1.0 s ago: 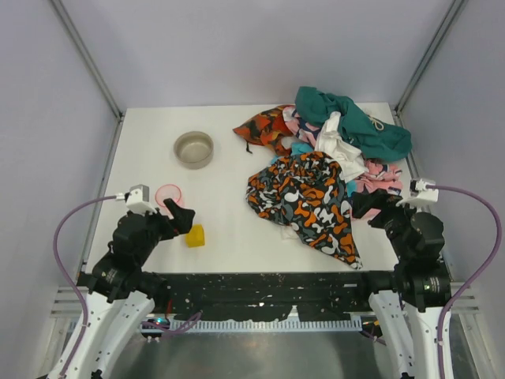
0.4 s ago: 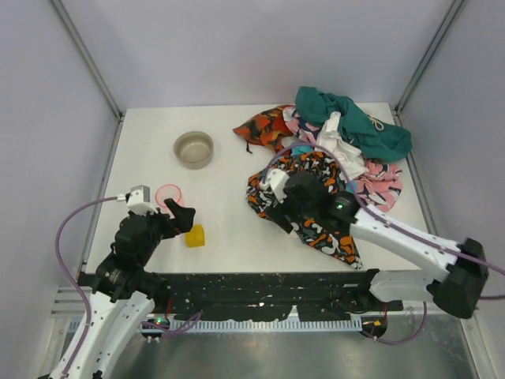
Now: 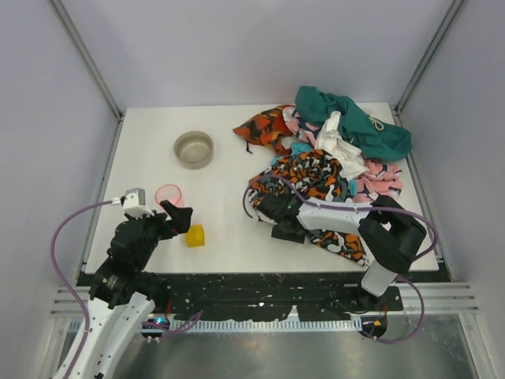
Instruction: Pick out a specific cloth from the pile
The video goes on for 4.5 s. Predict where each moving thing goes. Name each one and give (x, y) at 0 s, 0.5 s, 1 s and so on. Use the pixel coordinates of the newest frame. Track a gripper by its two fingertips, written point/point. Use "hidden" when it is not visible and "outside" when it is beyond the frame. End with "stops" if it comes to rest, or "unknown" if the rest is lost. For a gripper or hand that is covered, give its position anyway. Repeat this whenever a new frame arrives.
turquoise cloth: (312, 169) (308, 169) (312, 164) (317, 165) (316, 166) (287, 160) (220, 147) (251, 181) (264, 199) (264, 204)
black, orange and white camouflage cloth: (309, 197) (312, 172) (342, 149) (355, 144) stops
red-orange patterned cloth: (266, 130) (267, 126) (268, 126) (268, 126) (268, 126) (271, 129) (281, 142) stops
dark teal cloth: (355, 124) (357, 119) (354, 115) (347, 111) stops
white cloth: (339, 148) (346, 140) hidden (346, 160) (346, 160) (342, 159) (342, 161) stops
pink and navy patterned cloth: (357, 164) (359, 162) (352, 171) (353, 173) (353, 173) (352, 174) (347, 177) stops
left gripper: (163, 202)/(192, 210) (169, 197)/(196, 207) (245, 160)/(259, 184) (303, 139)/(311, 163) (312, 142)/(320, 162) (266, 133)/(269, 140) (226, 100)/(229, 105) (226, 147)/(228, 153) (223, 171)/(230, 181) (219, 179)/(234, 194)
right gripper: (274, 234)/(301, 241) (282, 164)/(290, 161) (347, 131)/(350, 139) (357, 126)/(358, 138) (353, 127)/(354, 139) (353, 129)/(352, 142) (355, 127)/(351, 143) (357, 124)/(353, 146) (366, 127)/(359, 152) (382, 134)/(369, 160)

